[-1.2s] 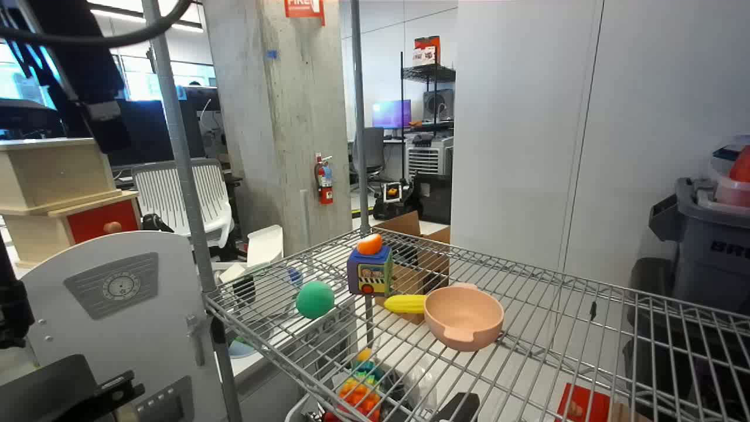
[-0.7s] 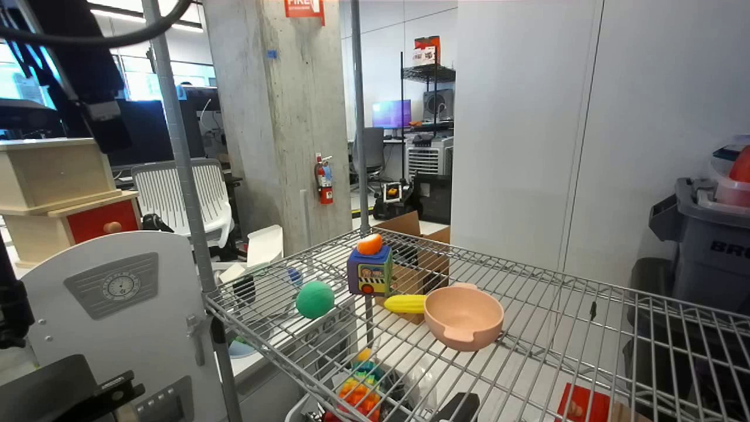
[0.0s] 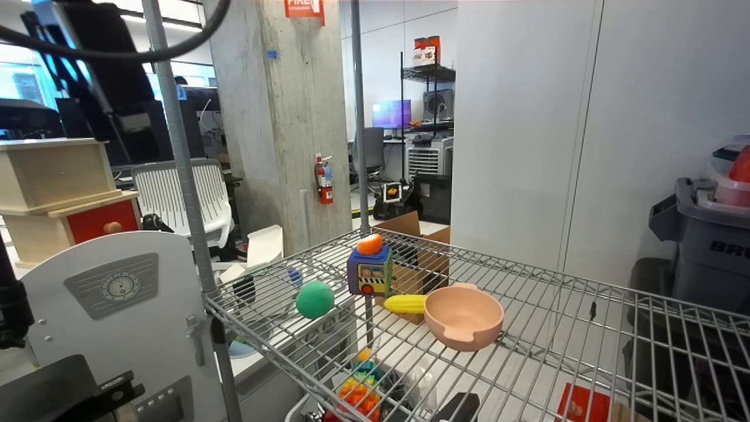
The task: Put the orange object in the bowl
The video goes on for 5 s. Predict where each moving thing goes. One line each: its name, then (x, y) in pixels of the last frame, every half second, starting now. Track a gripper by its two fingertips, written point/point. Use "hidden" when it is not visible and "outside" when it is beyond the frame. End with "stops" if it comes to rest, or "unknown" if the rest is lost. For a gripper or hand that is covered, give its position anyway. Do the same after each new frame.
orange toy with white patch: (370, 244) (370, 244) (370, 244) (370, 244) (370, 244) (370, 244) (370, 244) (372, 244) (374, 244) (415, 235) (455, 260)
gripper: (150, 157)/(116, 139) (301, 168)/(257, 157) (346, 201)/(305, 188) (361, 212)/(323, 198) (370, 229)/(336, 215) (375, 242)/(342, 227) (377, 250)/(346, 234) (373, 256)/(354, 247) (381, 252)/(369, 246) (416, 243)/(405, 237) (455, 272)/(443, 263)

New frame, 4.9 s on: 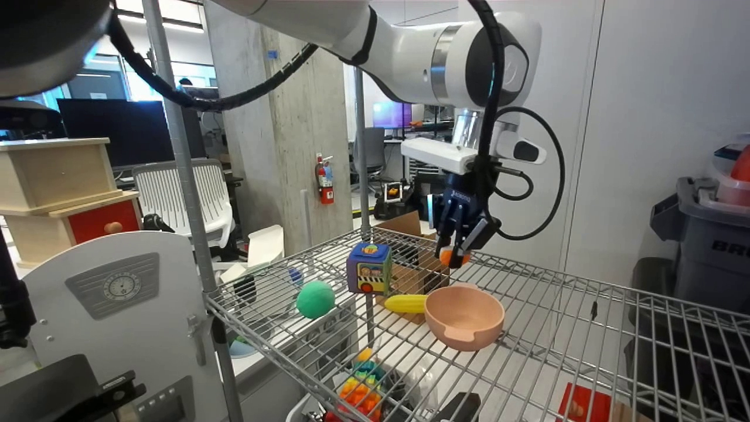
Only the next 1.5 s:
orange toy with white patch: (454, 257) (456, 285) (452, 310) (454, 318)
gripper: (453, 268)/(441, 259) (453, 297)/(442, 286) (445, 320)/(435, 308) (458, 325)/(439, 302)

